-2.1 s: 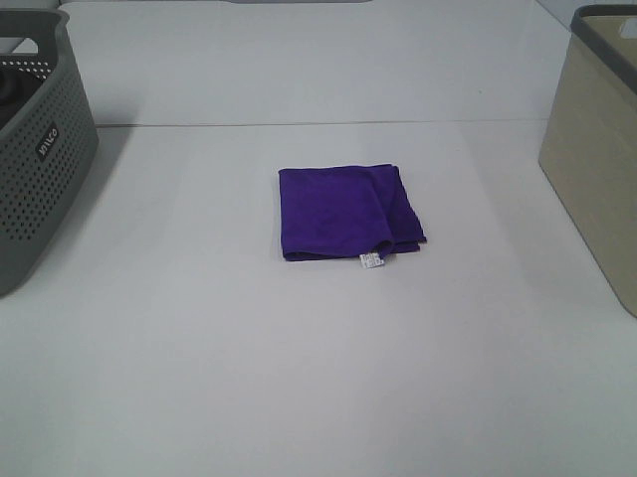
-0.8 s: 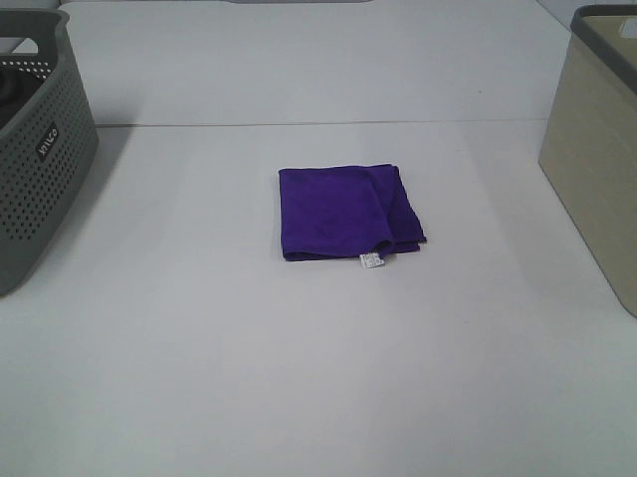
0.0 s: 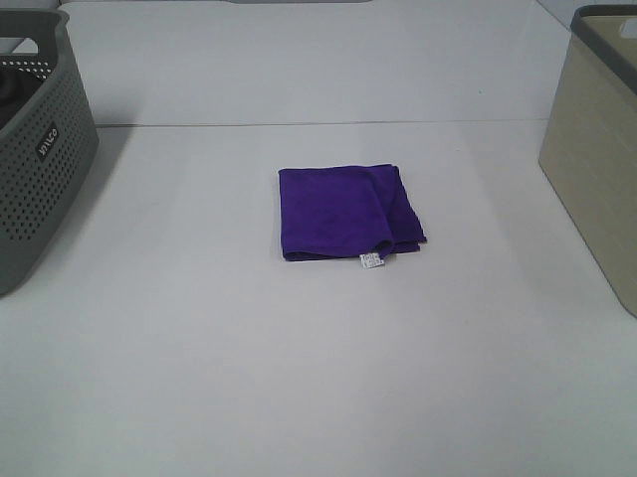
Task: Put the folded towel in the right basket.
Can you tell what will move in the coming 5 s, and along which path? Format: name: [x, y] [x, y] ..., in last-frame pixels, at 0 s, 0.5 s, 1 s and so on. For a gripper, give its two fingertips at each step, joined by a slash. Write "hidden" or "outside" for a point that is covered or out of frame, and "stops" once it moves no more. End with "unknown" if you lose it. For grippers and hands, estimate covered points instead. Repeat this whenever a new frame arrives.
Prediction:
folded purple towel: [347, 213] [347, 213] [347, 213] [347, 213] [347, 213] [347, 213] [347, 213] [347, 213] [347, 213] [343, 213] [284, 220]
black robot gripper: outside outside outside outside outside [433, 73]/[514, 94] [409, 115]/[480, 134] [380, 167]/[441, 182] [378, 199]/[435, 212] [369, 197]/[423, 211] [302, 217]/[330, 211]

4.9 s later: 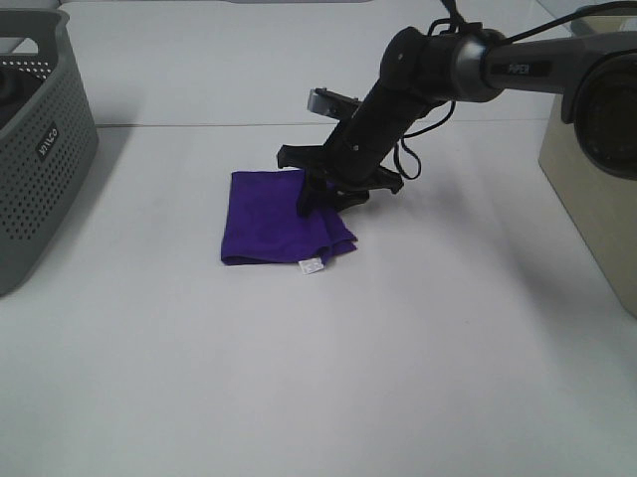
folded purple towel: [285, 219] [279, 233] [359, 75] hidden hidden hidden hidden hidden hidden hidden hidden
black robot gripper: [302, 215]/[331, 210] [308, 230]/[322, 220] [363, 37]/[370, 31] outside outside outside outside outside outside outside outside

